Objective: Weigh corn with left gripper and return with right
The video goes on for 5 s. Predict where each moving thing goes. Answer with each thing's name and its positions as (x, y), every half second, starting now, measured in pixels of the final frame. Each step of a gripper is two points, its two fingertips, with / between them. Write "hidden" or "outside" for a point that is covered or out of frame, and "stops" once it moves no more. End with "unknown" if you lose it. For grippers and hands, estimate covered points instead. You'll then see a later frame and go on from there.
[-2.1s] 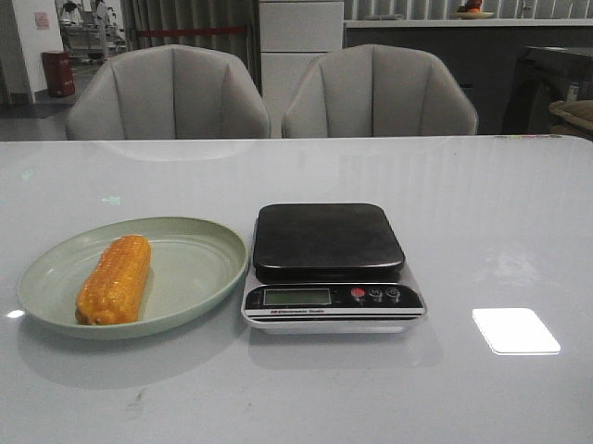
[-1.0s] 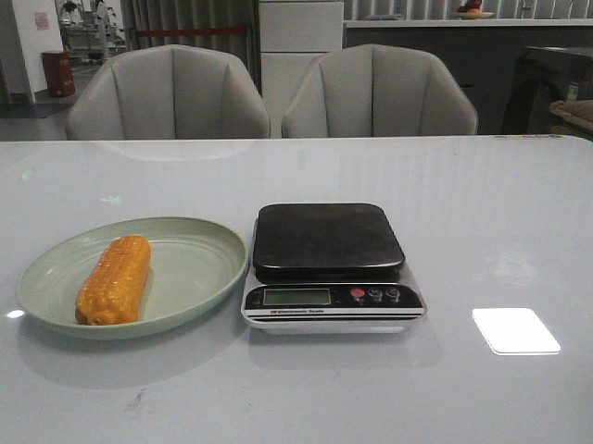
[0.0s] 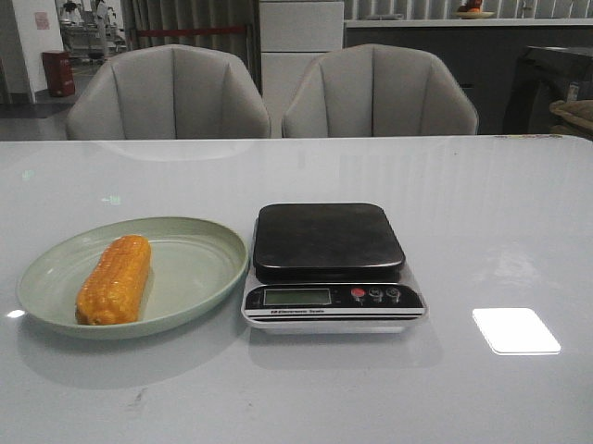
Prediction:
orange corn cob: (115, 280) (115, 280) (115, 280) (115, 280) (117, 279) (186, 223) (259, 220) (330, 228) stops
robot's left gripper: outside outside outside (63, 220)/(130, 217) (99, 290)/(160, 290) (181, 251)/(213, 252) (306, 221)/(339, 218) (314, 241)/(377, 234) (266, 144)/(322, 140) (20, 35)/(78, 26) outside

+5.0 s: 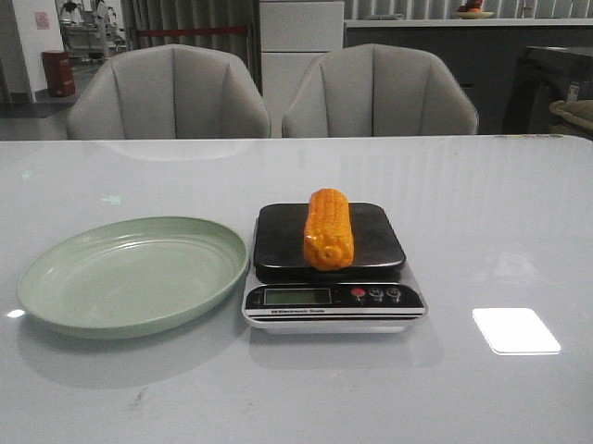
orange corn cob: (329, 229) (329, 229) (329, 229) (329, 229) (325, 228) (318, 225) (312, 222) (179, 218) (141, 275) stops
robot's right gripper: outside outside outside outside (396, 125)/(475, 137) (303, 195)/(369, 206) (284, 239)/(334, 246) (120, 232)/(179, 243) (117, 253)/(194, 267) (299, 82)/(370, 94) (452, 71)/(541, 84)

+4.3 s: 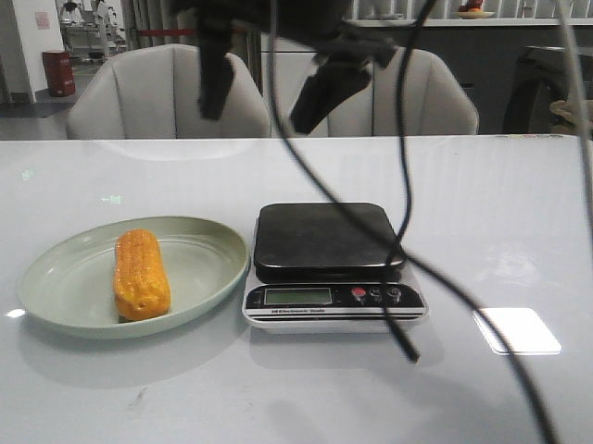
robot's right gripper: (207, 135)/(280, 148) (404, 70)/(487, 82) (581, 74)/outside outside outside outside outside outside outside outside outside

